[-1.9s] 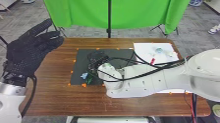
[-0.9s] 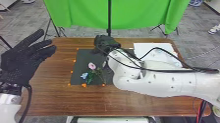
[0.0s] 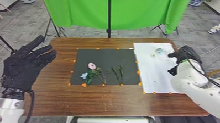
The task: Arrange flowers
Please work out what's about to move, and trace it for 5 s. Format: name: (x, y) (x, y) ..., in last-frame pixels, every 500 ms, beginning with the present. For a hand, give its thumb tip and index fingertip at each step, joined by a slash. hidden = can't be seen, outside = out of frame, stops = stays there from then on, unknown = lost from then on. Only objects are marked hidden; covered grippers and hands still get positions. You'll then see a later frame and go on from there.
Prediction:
left robot hand: (42, 37)/(51, 47) (44, 38)/(52, 48) (45, 37)/(53, 47) (46, 37)/(54, 47) (44, 35)/(52, 44) (44, 32)/(52, 43) (45, 28)/(54, 39) (47, 27)/(56, 38) (48, 27)/(57, 38) stops
right robot hand: (175, 56)/(169, 55) (178, 66)/(173, 70) (177, 65)/(172, 67) (174, 65)/(171, 66) (146, 64)/(142, 66) (110, 59)/(107, 60) (97, 62)/(93, 63) (96, 66)/(93, 67) (98, 68)/(95, 69) stops

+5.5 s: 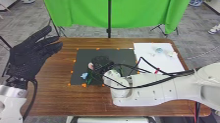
left robot hand: (50, 28)/(58, 38) (49, 30)/(57, 40) (46, 36)/(54, 45) (47, 36)/(54, 46) (48, 36)/(56, 46) (50, 36)/(58, 46) (51, 36)/(59, 46) (53, 34)/(61, 44) (54, 32)/(62, 42) stops
right robot hand: (98, 69)/(94, 70) (99, 67)/(94, 67) (118, 44)/(112, 49) (141, 45)/(136, 49) (152, 52)/(146, 56) (154, 55)/(151, 59) (155, 57)/(152, 61) (133, 56)/(130, 59) (111, 60)/(108, 62) (108, 64)/(105, 66) (108, 68)/(105, 69)

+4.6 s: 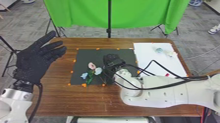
large cream flower head: (171, 54) (171, 54) (171, 54) (171, 54) (171, 54) (171, 54) hidden hidden (169, 52) (148, 48) (122, 57)
left robot hand: (54, 33)/(62, 43) (55, 34)/(63, 43) (57, 36)/(64, 45) (54, 40)/(60, 49) (50, 44)/(57, 53) (46, 48)/(54, 56) (46, 47)/(54, 55) (46, 48)/(54, 56) (47, 47)/(55, 56) stops
right robot hand: (108, 65)/(105, 67) (108, 68)/(105, 70) (109, 68)/(104, 70) (130, 61)/(126, 64) (152, 54)/(147, 59) (173, 46)/(168, 54) (173, 49)/(169, 57) (173, 54)/(171, 60) (171, 51)/(170, 56) (151, 46)/(150, 52) (125, 54)/(124, 60)

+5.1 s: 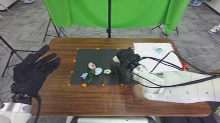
large cream flower head: (117, 59) (117, 62) (116, 63) stops
left robot hand: (47, 46)/(55, 55) (48, 46)/(56, 55) (50, 46)/(57, 54) (52, 46)/(59, 54) stops
right robot hand: (119, 56)/(119, 62) (118, 59)/(119, 65) (118, 59)/(119, 65) (118, 59)/(119, 66) (119, 57)/(119, 65) (126, 50)/(125, 58) (146, 43)/(142, 49) (160, 43)/(156, 51) (161, 48)/(158, 56) (160, 51)/(157, 59) (155, 51)/(154, 56)

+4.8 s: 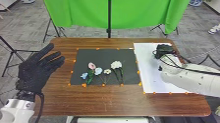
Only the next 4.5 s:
teal flower head: hidden (148, 53) (131, 59) (127, 64) (125, 66) (124, 67) stops
left robot hand: (52, 45)/(59, 53) (52, 46)/(60, 54) (54, 46)/(61, 54) (55, 46)/(62, 54) (56, 46)/(63, 54) (55, 47)/(62, 55) (54, 48)/(61, 56) (52, 49)/(60, 57) (51, 50)/(58, 58) (51, 52)/(58, 59)
right robot hand: (158, 52)/(156, 57) (151, 50)/(150, 55) (135, 55)/(134, 60) (131, 60)/(130, 65) (128, 62)/(128, 67) (128, 60)/(127, 66) (131, 55)/(128, 63) (134, 49)/(131, 57) (141, 41)/(142, 47) (149, 43)/(148, 49)

